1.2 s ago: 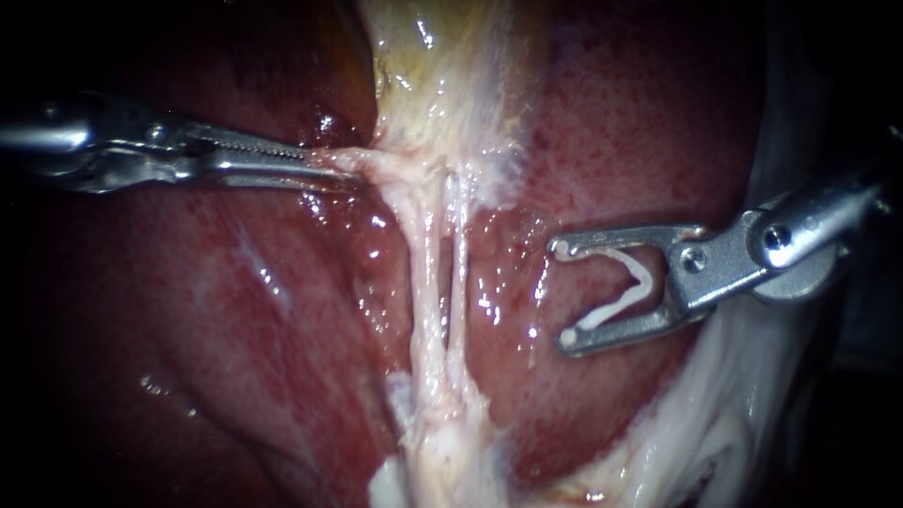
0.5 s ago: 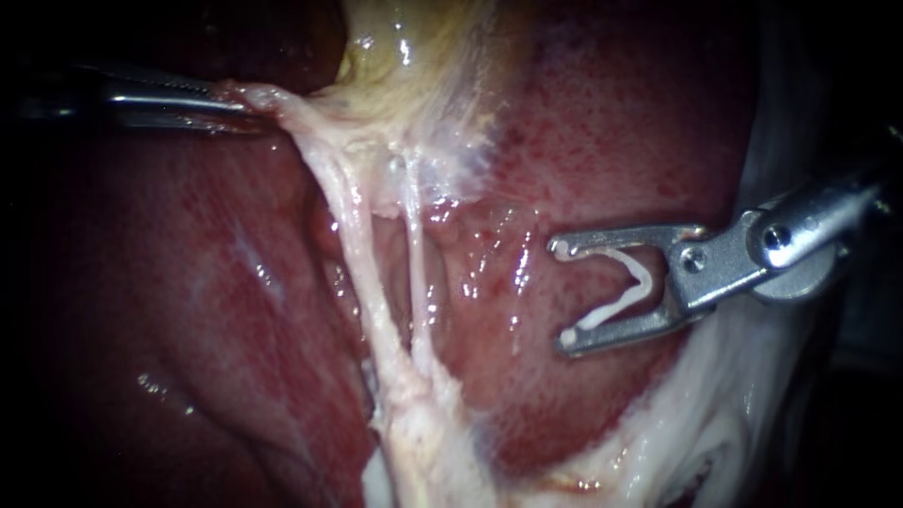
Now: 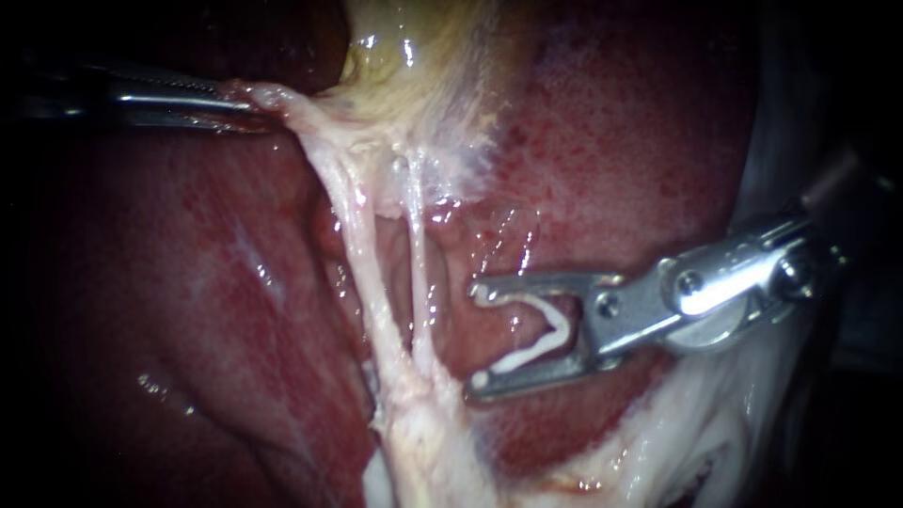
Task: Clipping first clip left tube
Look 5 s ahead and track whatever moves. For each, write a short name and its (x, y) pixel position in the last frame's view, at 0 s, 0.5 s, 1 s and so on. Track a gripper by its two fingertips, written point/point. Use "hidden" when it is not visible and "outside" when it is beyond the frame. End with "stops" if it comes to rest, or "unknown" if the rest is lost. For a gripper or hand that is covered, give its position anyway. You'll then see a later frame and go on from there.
white surgical clip: (525, 336) (463, 346) (454, 349) (446, 353) (436, 356) (423, 357) (398, 365) (377, 372) (374, 377) stops
right gripper (clip applier): (473, 289)/(470, 387) (418, 310)/(409, 397) (408, 313)/(401, 400) (399, 316)/(394, 404) (389, 320)/(384, 406) (378, 323)/(375, 405) (350, 333)/(345, 412) (326, 344)/(320, 417) (322, 361)/(317, 412) (317, 378)/(315, 406) (315, 371)/(313, 394)

